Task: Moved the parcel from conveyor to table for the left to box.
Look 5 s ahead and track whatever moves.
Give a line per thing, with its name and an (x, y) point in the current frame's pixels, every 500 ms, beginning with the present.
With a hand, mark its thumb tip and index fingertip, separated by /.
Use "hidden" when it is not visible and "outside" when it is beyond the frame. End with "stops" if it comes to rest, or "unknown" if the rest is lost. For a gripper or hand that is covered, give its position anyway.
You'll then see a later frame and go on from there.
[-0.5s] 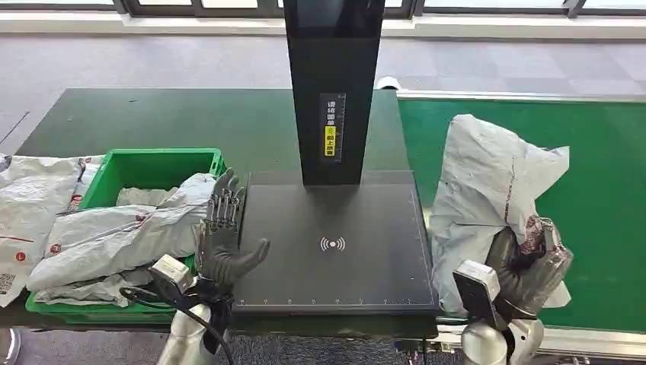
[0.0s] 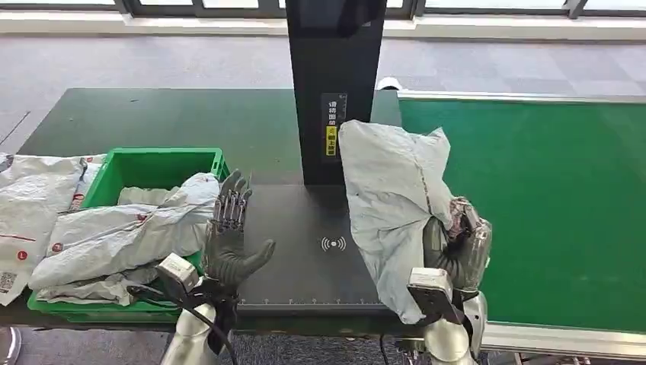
crumpled white plastic parcel: (401, 215) (379, 227) (357, 240) (348, 245) (348, 245) (347, 245) (349, 245) (352, 248) (361, 253) (367, 258) (368, 260)
left robot hand: (272, 242)/(242, 176) (275, 242)/(246, 176) (278, 243)/(249, 176) (281, 243)/(251, 176) (284, 244)/(253, 177) (286, 245)/(255, 178) (321, 243)/(293, 178) (355, 253)/(347, 195) (373, 265)/(379, 225) (378, 273)/(388, 246) (378, 277)/(384, 257)
right robot hand: (435, 221)/(456, 205) (401, 227)/(418, 211) (366, 233)/(379, 216) (364, 233)/(393, 209) (382, 228)/(441, 193) (401, 224)/(490, 177) (453, 228)/(595, 184) (468, 229)/(624, 187) (471, 233)/(629, 191) (475, 236)/(634, 195) (477, 239)/(634, 200)

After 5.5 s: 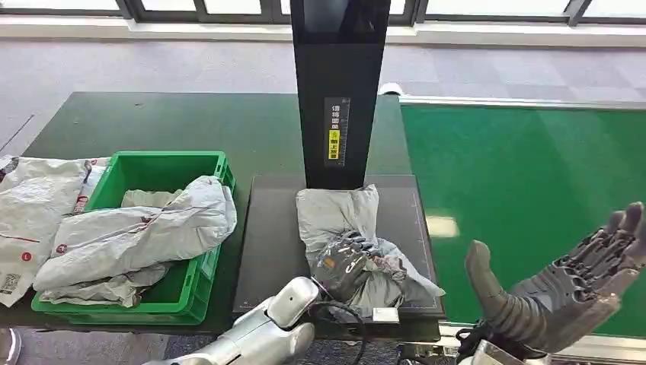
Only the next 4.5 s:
crumpled white plastic parcel: (360, 256) (328, 206) (293, 179) (243, 184) (192, 188) (149, 195) (177, 209) (186, 217) stops
left robot hand: (378, 272)/(376, 252) (308, 199)/(305, 178) (266, 174)/(258, 149) (216, 181)/(205, 159) (166, 187)/(152, 169) (123, 195)/(105, 181) (178, 192)/(128, 154) (243, 205)/(197, 147) (236, 197)/(185, 141) (144, 200)/(73, 139)
right robot hand: (477, 243)/(634, 206) (474, 243)/(629, 204) (475, 243)/(629, 204) (478, 247)/(629, 208) (481, 250)/(629, 213) (483, 253)/(629, 217) (481, 252)/(623, 216) (477, 252)/(617, 216) stops

